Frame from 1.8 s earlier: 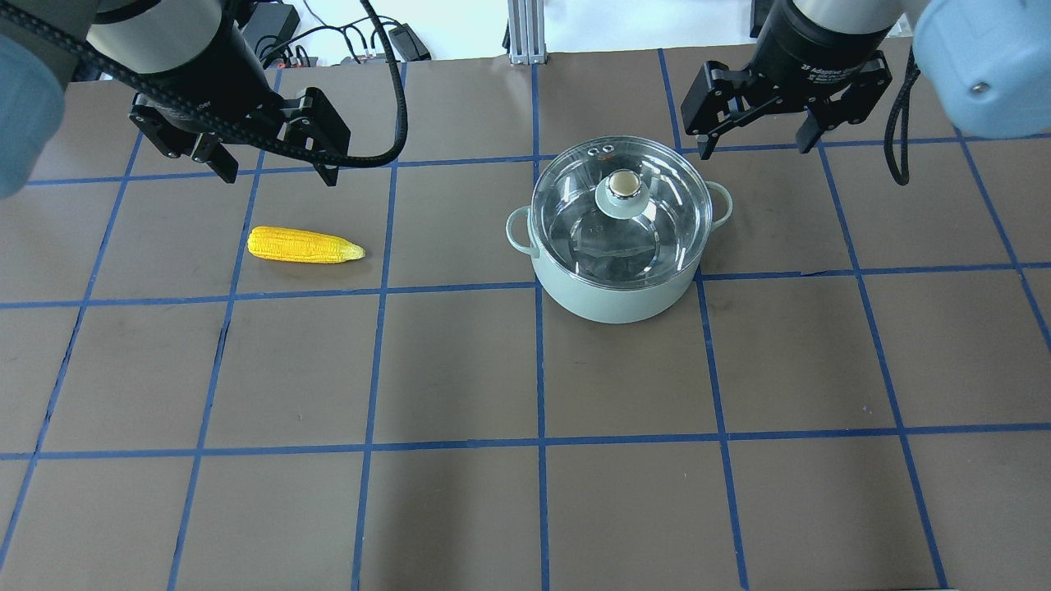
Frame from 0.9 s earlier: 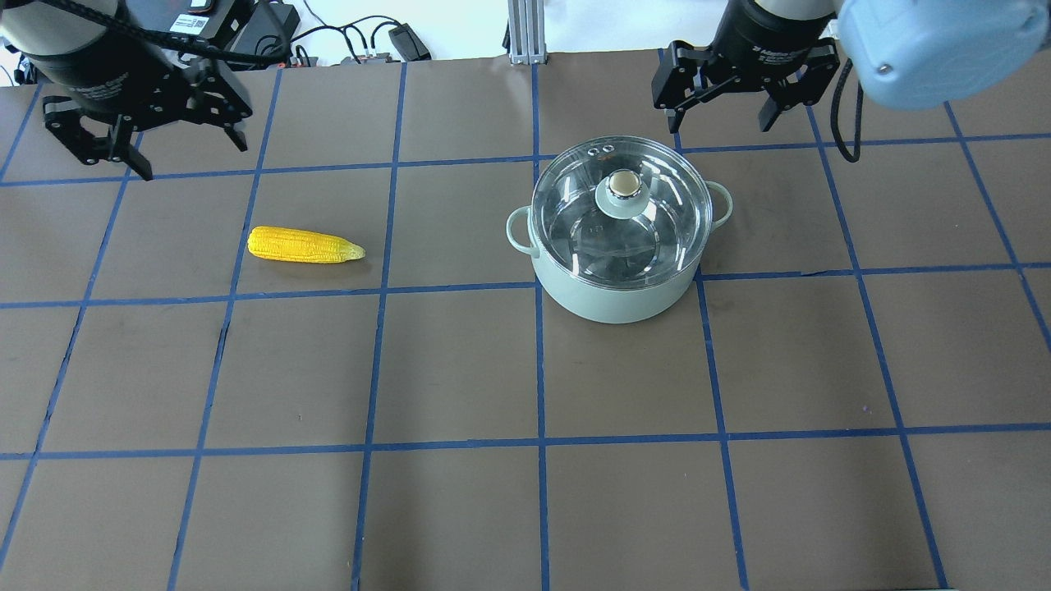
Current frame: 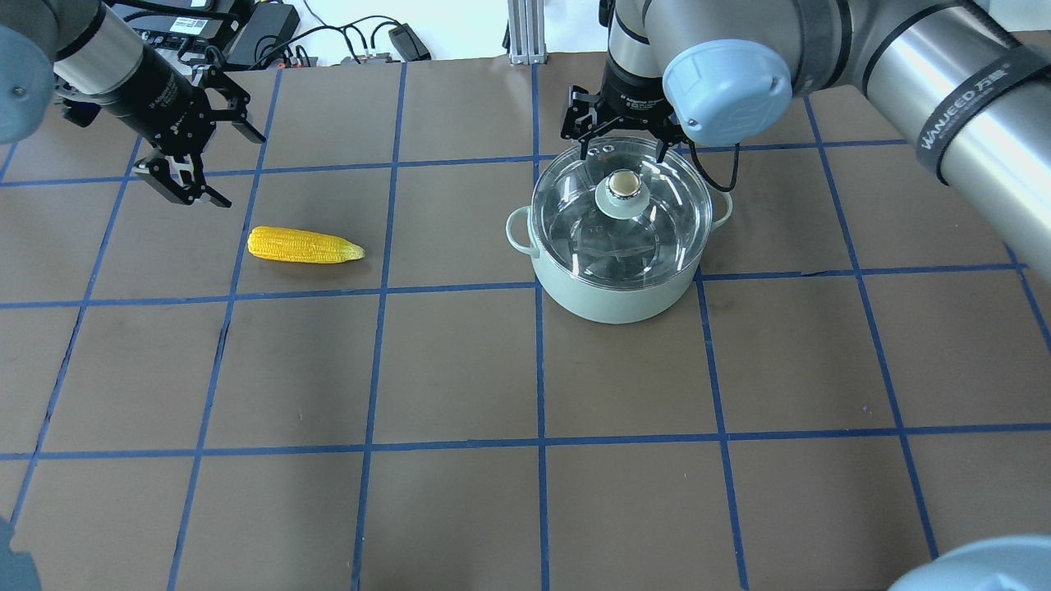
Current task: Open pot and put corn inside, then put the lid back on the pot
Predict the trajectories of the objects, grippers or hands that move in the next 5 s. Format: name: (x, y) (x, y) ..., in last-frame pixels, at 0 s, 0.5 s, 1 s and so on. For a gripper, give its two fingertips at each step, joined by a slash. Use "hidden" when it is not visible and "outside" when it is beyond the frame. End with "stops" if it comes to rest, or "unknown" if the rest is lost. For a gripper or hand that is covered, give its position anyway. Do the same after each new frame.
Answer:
yellow corn cob: (304, 246) (304, 246) (304, 246) (304, 246) (304, 246) (304, 246) (304, 246) (305, 247) (300, 239) (279, 212) (302, 187)
glass pot lid with knob: (621, 210) (621, 210) (621, 210) (621, 210) (621, 210) (627, 204) (689, 179) (861, 156) (962, 158) (975, 160) (974, 163)
robot's left gripper: (228, 203)/(259, 145) (255, 199)/(273, 146) (258, 208)/(268, 158) (267, 221)/(277, 173) (273, 250)/(284, 204) (276, 261)/(287, 216) (279, 266)/(291, 222) (283, 267)/(294, 226) (282, 249)/(287, 228) (256, 224)/(260, 206) (253, 195)/(258, 176)
robot's right gripper: (584, 152)/(653, 157) (586, 178)/(653, 181) (587, 184)/(654, 187) (589, 193)/(651, 195) (597, 196)/(646, 197) (606, 191)/(642, 192) (651, 163)/(689, 163) (854, 137)/(896, 133) (960, 143)/(1002, 137) stops

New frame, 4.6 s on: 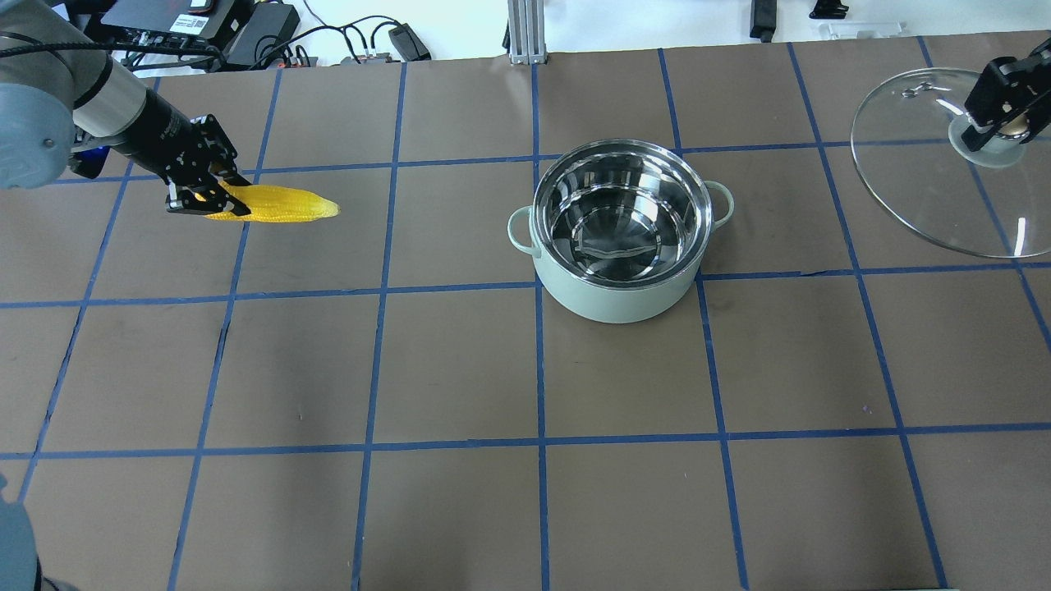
yellow corn cob: (273, 204) (313, 181) (369, 159) (464, 135) (543, 128) (584, 157) (619, 184) (622, 203) (616, 233) stops
glass pot lid with knob: (975, 161) (974, 164) (972, 166) (973, 166) (975, 167) (973, 165) (972, 164) (972, 164) (969, 164) (918, 155) (823, 144)
robot's left gripper: (247, 213)/(252, 195) (272, 190)/(277, 170) (330, 166)/(336, 145) (434, 140)/(439, 116) (524, 139)/(526, 116) (571, 175)/(573, 153) (587, 192)/(589, 171) (595, 204)/(595, 173) (597, 204)/(597, 151) (582, 190)/(601, 120) (497, 160)/(535, 98)
robot's right gripper: (965, 146)/(1007, 140) (963, 147)/(1006, 141) (962, 149)/(1004, 143) (962, 150)/(1004, 144) (964, 150)/(1006, 144) (963, 148)/(1005, 141) (962, 148)/(1004, 141) (962, 148)/(1003, 141) (960, 148)/(1002, 140) (908, 137)/(949, 132) (812, 127)/(853, 126)

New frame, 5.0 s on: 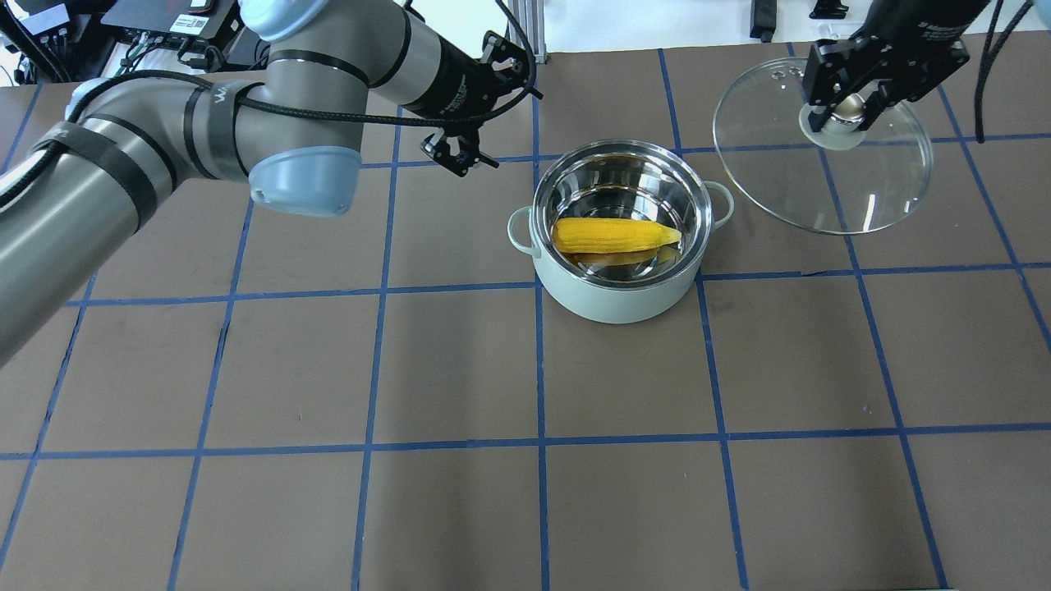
glass pot lid with knob: (823, 144) (729, 163) (655, 179) (633, 191) (626, 199) (622, 204) stops
robot's left gripper: (497, 160)/(535, 98) (356, 170)/(418, 138) (310, 185)/(381, 157) (284, 192)/(361, 169) (236, 189)/(317, 177) (218, 192)/(300, 184) (202, 200)/(289, 192) (204, 204)/(291, 196) (209, 206)/(295, 198) stops
robot's right gripper: (812, 127)/(853, 126) (697, 134)/(736, 138) (637, 160)/(673, 167) (613, 171)/(648, 179) (606, 177)/(640, 186) (602, 181)/(636, 190) (601, 185)/(635, 193) stops

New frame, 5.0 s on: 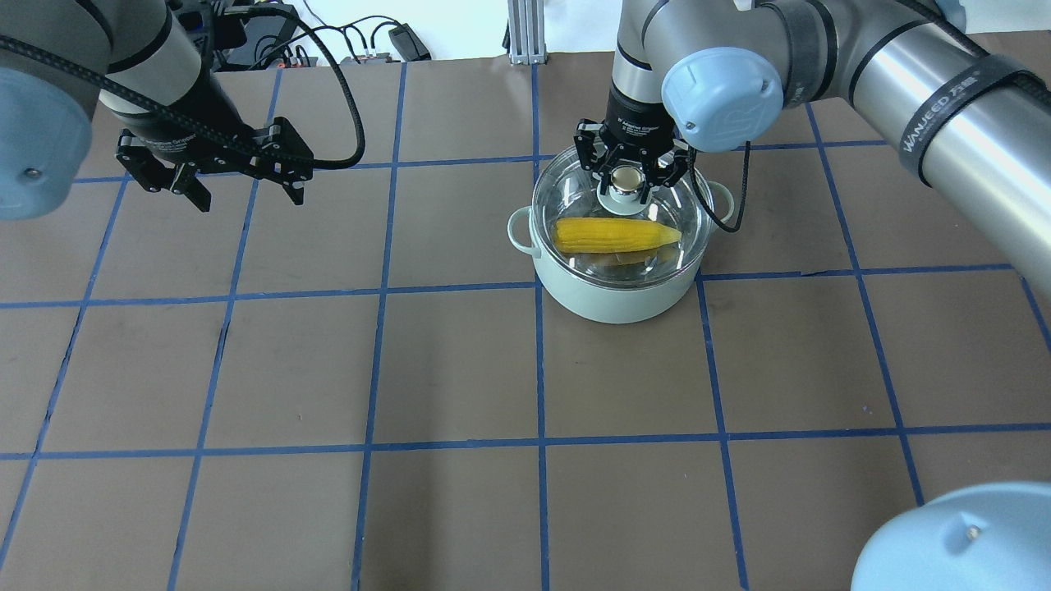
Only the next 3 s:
robot's right gripper: (604, 190)/(638, 198) (605, 190)/(640, 198) (597, 189)/(646, 201) (607, 160)/(672, 175) (673, 126)/(759, 134) (703, 146)/(795, 138) (704, 150)/(796, 140)

